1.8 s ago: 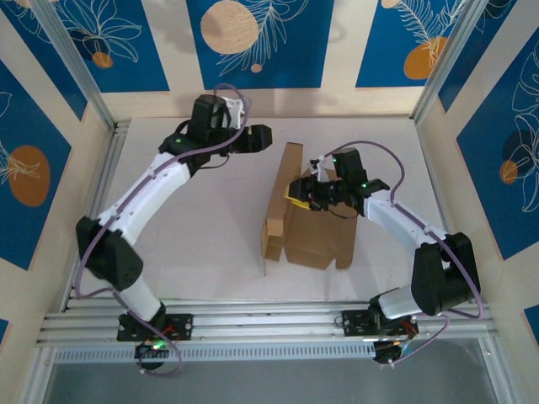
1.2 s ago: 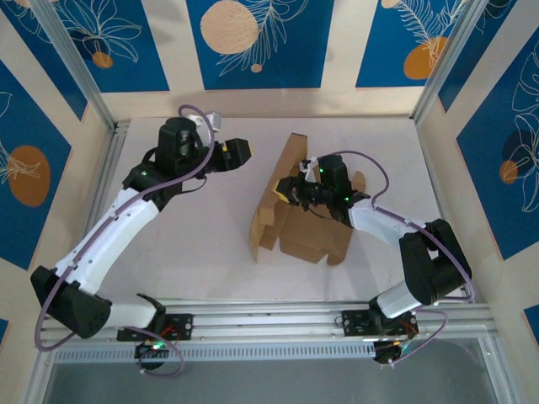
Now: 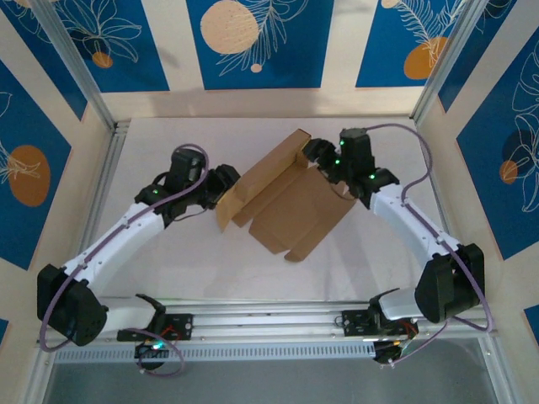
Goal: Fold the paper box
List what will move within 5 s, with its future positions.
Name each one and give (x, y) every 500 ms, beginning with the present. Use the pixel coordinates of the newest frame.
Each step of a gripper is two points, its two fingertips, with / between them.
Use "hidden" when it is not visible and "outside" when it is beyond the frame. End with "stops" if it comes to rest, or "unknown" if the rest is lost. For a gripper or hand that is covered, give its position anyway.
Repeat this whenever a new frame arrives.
brown cardboard box: (287, 198) (291, 199) (289, 206) (277, 214) (274, 214) (270, 214) (268, 213) (267, 213) (267, 212) (269, 210) (270, 208)
robot's left gripper: (226, 191)/(238, 177) (236, 185)/(246, 170) (237, 177)/(248, 163) (224, 164)/(238, 154) (230, 175)/(246, 166) (239, 174)/(245, 168) (243, 168)/(245, 165) (241, 174)/(245, 168) (219, 177)/(233, 167) (203, 207)/(215, 197) (211, 202)/(221, 191)
robot's right gripper: (305, 149)/(317, 162) (312, 124)/(330, 138) (306, 140)/(322, 150) (312, 159)/(327, 173) (309, 161)/(324, 174) (305, 163)/(319, 174) (304, 165)/(320, 176) (305, 168)/(321, 178) (309, 169)/(321, 177) (310, 165)/(321, 172) (315, 164)/(324, 171)

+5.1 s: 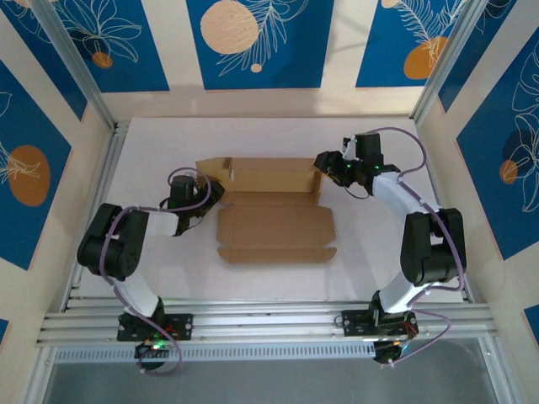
brown cardboard box: (270, 208) (269, 207) (269, 206) (267, 204) (266, 204) (265, 205) (266, 208) (269, 214) (272, 219) stops
robot's left gripper: (212, 199)/(221, 188) (221, 191)/(224, 183) (229, 190)/(231, 182) (241, 191)/(244, 183) (227, 186)/(234, 176) (163, 139)/(177, 129) (183, 160)/(195, 152) (203, 184)/(215, 176) (195, 179)/(208, 171) (200, 173)/(213, 165) (204, 167)/(217, 160)
robot's right gripper: (315, 164)/(324, 171) (314, 165)/(322, 172) (313, 165)/(322, 173) (312, 166)/(320, 173) (313, 166)/(322, 173) (311, 167)/(321, 174) (309, 166)/(319, 172) (308, 164)/(318, 171) (312, 162)/(331, 168) (274, 197)/(278, 175) (258, 181)/(257, 174)

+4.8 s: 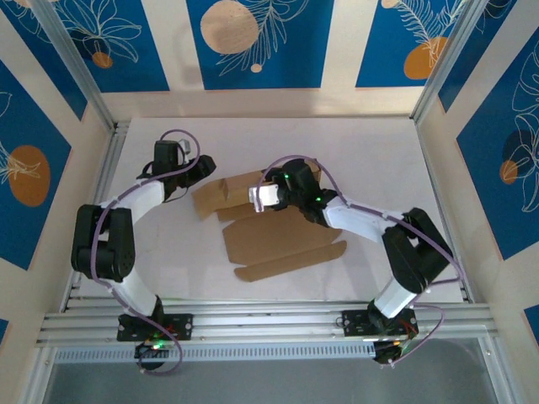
brown cardboard box: (273, 221) (269, 215) (275, 212) (281, 209) (281, 207) (283, 208) (287, 206) (287, 208) (280, 214) stops
robot's left gripper: (202, 172)/(214, 165) (200, 161)/(214, 155) (187, 179)/(201, 174) (203, 192)/(218, 186) (202, 179)/(216, 172) (179, 177)/(192, 170) (210, 204)/(225, 200) (222, 197)/(236, 197) (221, 198)/(233, 198) (227, 196)/(240, 198) (217, 187)/(230, 190)
robot's right gripper: (264, 192)/(262, 176) (256, 174)/(256, 170) (263, 168)/(263, 165) (265, 169)/(265, 166) (269, 164)/(270, 161) (269, 166)/(270, 163) (271, 162)/(272, 159) (270, 165)/(271, 161) (262, 173)/(263, 170) stops

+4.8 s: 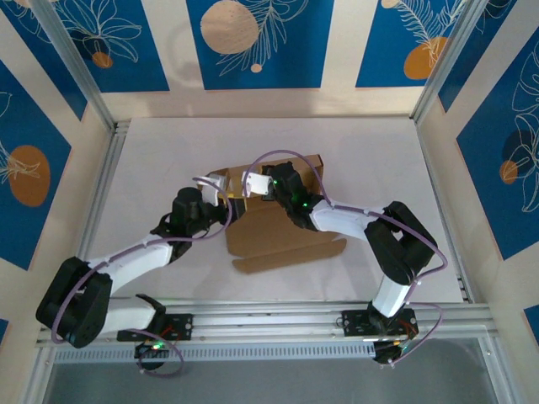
brown cardboard box: (277, 214) (277, 214) (277, 214) (283, 214) (287, 215) (290, 217) (293, 221) (292, 223) (289, 222) (286, 223) (279, 226)
robot's left gripper: (234, 196)/(246, 199) (171, 172)/(185, 168) (191, 190)/(202, 186) (209, 187)/(219, 185) (226, 184)/(233, 184) (227, 184)/(237, 184) (223, 190)/(236, 193) (224, 196)/(239, 198) (228, 204)/(242, 205) (233, 204)/(247, 205) (233, 199)/(243, 200)

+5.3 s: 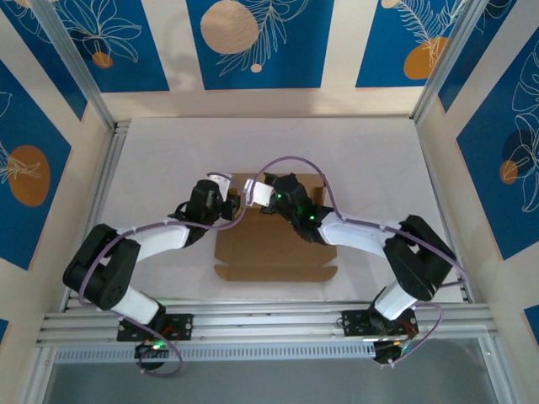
brown cardboard box: (275, 228) (273, 225) (273, 225) (271, 225) (269, 225) (269, 225) (270, 225) (270, 225) (269, 224) (264, 225) (253, 229)
robot's left gripper: (231, 195)/(238, 197) (232, 187)/(238, 189) (235, 185)/(241, 187) (235, 184)/(241, 186) (233, 183)/(236, 184) (234, 182)/(236, 182) (236, 183)/(246, 187) (231, 182)/(244, 186) (235, 186)/(241, 188) (235, 185)/(237, 185) (233, 184)/(237, 185)
robot's right gripper: (257, 188)/(261, 178) (283, 152)/(290, 147) (256, 167)/(259, 168) (244, 179)/(246, 180) (243, 180)/(245, 181) (251, 162)/(261, 167) (266, 152)/(278, 158) (265, 147)/(278, 154) (259, 165)/(270, 171) (250, 173)/(259, 179) (248, 175)/(255, 182)

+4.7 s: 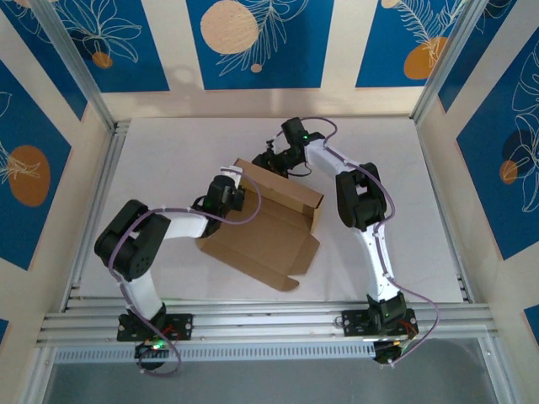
brown cardboard box: (262, 226) (248, 231) (245, 231) (243, 231) (243, 231) (243, 230) (248, 224) (268, 219) (275, 214) (278, 208) (281, 203)
robot's left gripper: (234, 184)/(236, 185) (229, 180)/(242, 183) (218, 183)/(238, 187) (189, 188)/(210, 183) (185, 199)/(205, 193) (189, 201)/(211, 199) (191, 201)/(213, 204) (171, 175)/(193, 176) (200, 208)/(218, 202) (245, 186)/(259, 178) (221, 152)/(235, 142)
robot's right gripper: (249, 175)/(257, 181) (254, 177)/(264, 184) (272, 152)/(283, 157) (244, 173)/(250, 175) (242, 175)/(248, 177) (256, 183)/(261, 184) (270, 188)/(274, 189) (298, 210)/(303, 214) (303, 209)/(311, 212) (285, 235)/(294, 238) (252, 221)/(263, 224)

